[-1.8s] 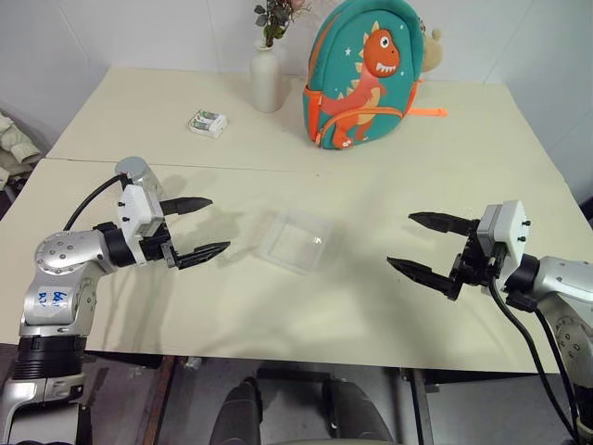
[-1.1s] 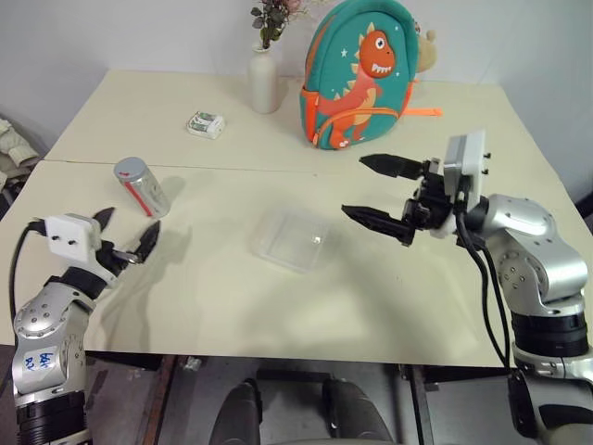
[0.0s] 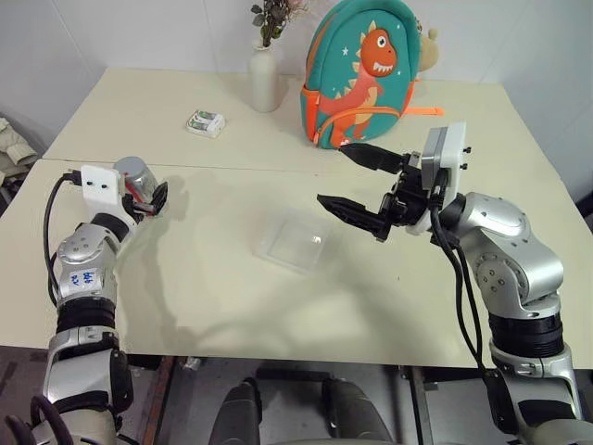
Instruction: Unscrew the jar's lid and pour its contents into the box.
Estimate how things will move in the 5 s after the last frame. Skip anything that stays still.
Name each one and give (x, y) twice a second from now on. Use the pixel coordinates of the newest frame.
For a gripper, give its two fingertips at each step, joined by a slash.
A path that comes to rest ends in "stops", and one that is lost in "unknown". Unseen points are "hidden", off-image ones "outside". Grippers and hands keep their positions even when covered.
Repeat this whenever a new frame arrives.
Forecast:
silver jar with red stripe: (143, 189) (160, 165) (233, 171) (285, 190) (290, 198) (291, 209) (294, 223) (296, 231) (290, 229) (284, 227) (285, 223)
round gray lid with red mark: (130, 170) (145, 143) (223, 145) (280, 163) (287, 172) (288, 182) (292, 196) (294, 205) (289, 204) (284, 203) (285, 199)
left gripper: (120, 174)/(167, 182) (144, 151)/(180, 157) (226, 154)/(253, 167) (282, 171)/(303, 193) (288, 178)/(307, 204) (291, 188)/(309, 215) (296, 201)/(311, 233) (298, 208)/(312, 243) (294, 207)/(306, 240) (290, 206)/(300, 236) (291, 203)/(303, 232)
right gripper: (337, 148)/(317, 196) (341, 147)/(319, 193) (309, 143)/(284, 187) (287, 146)/(257, 184) (287, 152)/(260, 181) (282, 162)/(266, 190) (279, 178)/(273, 209) (278, 186)/(276, 220) (272, 182)/(264, 219) (266, 178)/(252, 219) (278, 172)/(262, 213)

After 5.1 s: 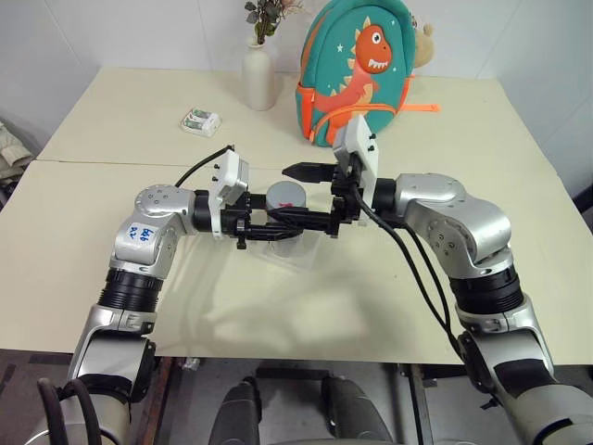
right gripper: (282, 172)/(266, 211) (338, 160)/(322, 194) (282, 159)/(264, 197) (278, 166)/(260, 204) (302, 166)/(287, 202) (309, 164)/(296, 199) (302, 165)/(289, 201) (295, 166)/(282, 202) (291, 167)/(277, 203) (282, 169)/(269, 205) (275, 175)/(265, 207)

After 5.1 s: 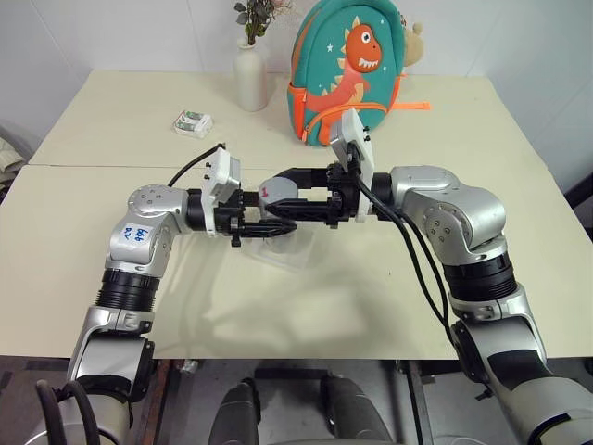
silver jar with red stripe: (279, 217) (278, 218) (276, 221) (277, 221) (277, 221) (277, 221) (271, 211) (265, 199) (246, 195) (233, 175) (239, 153)
round gray lid with red mark: (278, 193) (278, 195) (276, 197) (276, 193) (276, 172) (276, 151) (323, 202) (359, 260) stops
left gripper: (285, 198)/(296, 226) (286, 201)/(297, 228) (284, 202)/(296, 230) (284, 202)/(296, 230) (284, 202)/(296, 230) (284, 202)/(296, 230) (279, 192)/(291, 220) (272, 181)/(286, 209) (252, 178)/(267, 204) (240, 154)/(249, 182) (246, 133)/(251, 159)
right gripper: (273, 176)/(264, 208) (270, 158)/(262, 185) (281, 166)/(267, 204) (270, 173)/(258, 212) (268, 152)/(258, 185) (266, 132)/(258, 158) (324, 178)/(308, 203) (371, 231)/(347, 253) (385, 187)/(369, 230) (386, 179)/(370, 224) (381, 185)/(361, 226)

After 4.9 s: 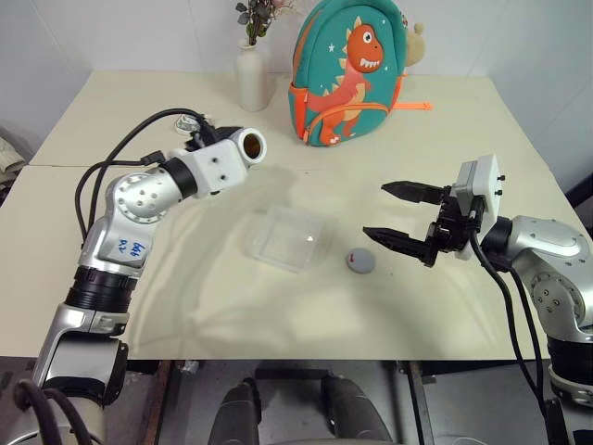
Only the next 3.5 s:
silver jar with red stripe: (232, 150) (271, 163) (271, 156) (208, 166) (154, 187) (138, 194) (133, 197) (132, 197)
left gripper: (240, 127)/(241, 159) (272, 157)/(293, 159) (274, 151)/(294, 153) (199, 158)/(226, 162) (138, 175)/(172, 180) (112, 185)/(159, 193) (106, 202)/(151, 225) (121, 216)/(157, 253)
right gripper: (381, 186)/(362, 228) (381, 179)/(358, 217) (381, 173)/(355, 209) (374, 177)/(350, 213) (358, 175)/(337, 213) (348, 177)/(330, 218) (348, 187)/(334, 229) (352, 192)/(339, 235)

